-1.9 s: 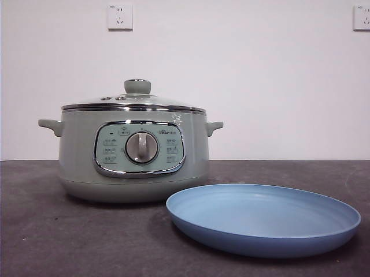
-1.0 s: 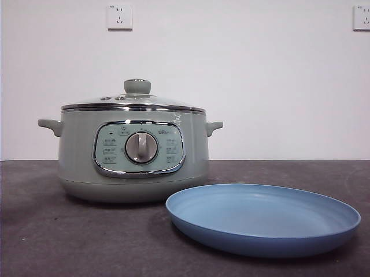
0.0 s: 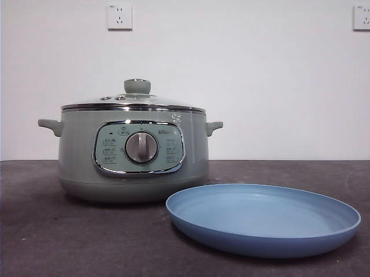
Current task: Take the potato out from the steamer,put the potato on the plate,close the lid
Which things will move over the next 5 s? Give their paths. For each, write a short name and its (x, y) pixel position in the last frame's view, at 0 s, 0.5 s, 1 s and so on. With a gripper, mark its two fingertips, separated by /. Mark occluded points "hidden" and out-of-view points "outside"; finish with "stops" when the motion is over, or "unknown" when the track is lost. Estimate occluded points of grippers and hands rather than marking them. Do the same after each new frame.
left gripper: outside outside outside outside outside (124, 94)/(157, 85) (129, 91)/(151, 89) (127, 83)/(148, 81) outside outside outside
right gripper: outside outside outside outside outside outside outside outside outside (152, 27)/(197, 54) (118, 89)/(166, 105)

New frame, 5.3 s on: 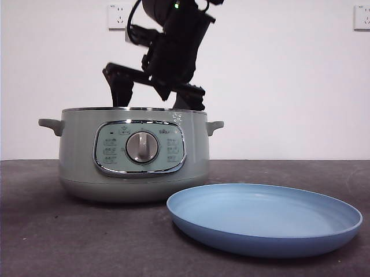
glass lid with knob: hidden hidden hidden hidden hidden hidden hidden hidden (63, 6) (97, 32) (123, 74)
orange-brown potato: hidden hidden hidden (194, 40) (238, 66) (255, 154) (274, 199) (281, 201) (283, 204) stops
right gripper: (120, 127)/(166, 134) (116, 144)/(163, 148) (140, 118)/(167, 121) (173, 31)/(215, 35) (213, 59)/(260, 55) (229, 149)/(271, 145) (248, 193)/(287, 186) (250, 195)/(294, 189) (240, 180)/(297, 178) (244, 102)/(302, 111) (267, 23)/(325, 44)

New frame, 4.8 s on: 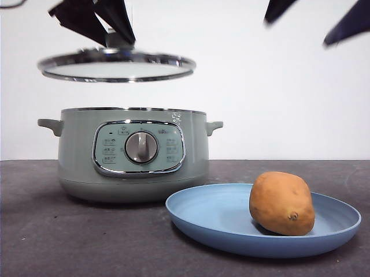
glass lid with knob: (117, 62) (134, 95) (136, 98) stops
left gripper: (110, 47)/(134, 43) (127, 86)/(149, 82) (130, 91)/(151, 88) (130, 91)/(152, 88) (121, 86)/(153, 78) (96, 35)/(133, 20) outside outside outside outside outside

